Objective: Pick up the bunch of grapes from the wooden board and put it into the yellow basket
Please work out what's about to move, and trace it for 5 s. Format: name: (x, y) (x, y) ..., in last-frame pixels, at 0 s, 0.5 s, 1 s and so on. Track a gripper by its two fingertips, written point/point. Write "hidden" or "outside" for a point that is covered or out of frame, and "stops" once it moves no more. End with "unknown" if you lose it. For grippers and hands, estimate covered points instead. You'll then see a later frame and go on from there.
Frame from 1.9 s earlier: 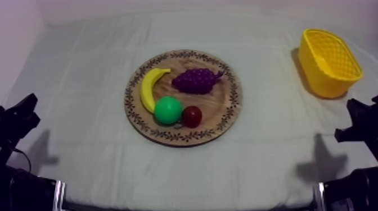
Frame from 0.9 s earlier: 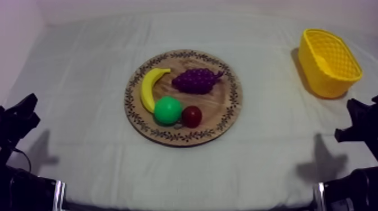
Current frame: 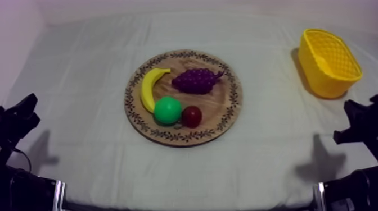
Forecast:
robot's right gripper: (350, 109)/(351, 109) (355, 91)/(355, 91) (350, 62)/(350, 62) (328, 27)/(328, 26) outside outside (217, 10)/(217, 10) (204, 28)/(204, 28) (203, 43)/(205, 36) (200, 56)/(208, 26) (201, 72)/(207, 42)

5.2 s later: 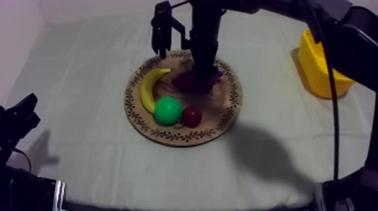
purple bunch of grapes: (197, 82) (195, 76) (193, 71) hidden hidden hidden (327, 10) (337, 35) (334, 58) (326, 66) (324, 71)
robot's right gripper: (202, 79)/(207, 50) (202, 92)/(206, 65) (200, 85)/(204, 66) (208, 50)/(215, 30) (239, 13)/outside outside (318, 7)/(339, 5) (330, 41)/(351, 41) (325, 61)/(347, 61) (323, 55)/(350, 55) (336, 49)/(357, 49)

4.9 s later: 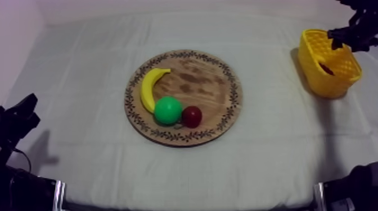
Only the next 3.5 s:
robot's right gripper: (334, 49)/(357, 49) (345, 55)/(363, 55) (354, 72)/(364, 72) (357, 99)/(359, 99) (354, 104)/(355, 104) (353, 108)/(353, 108) stops

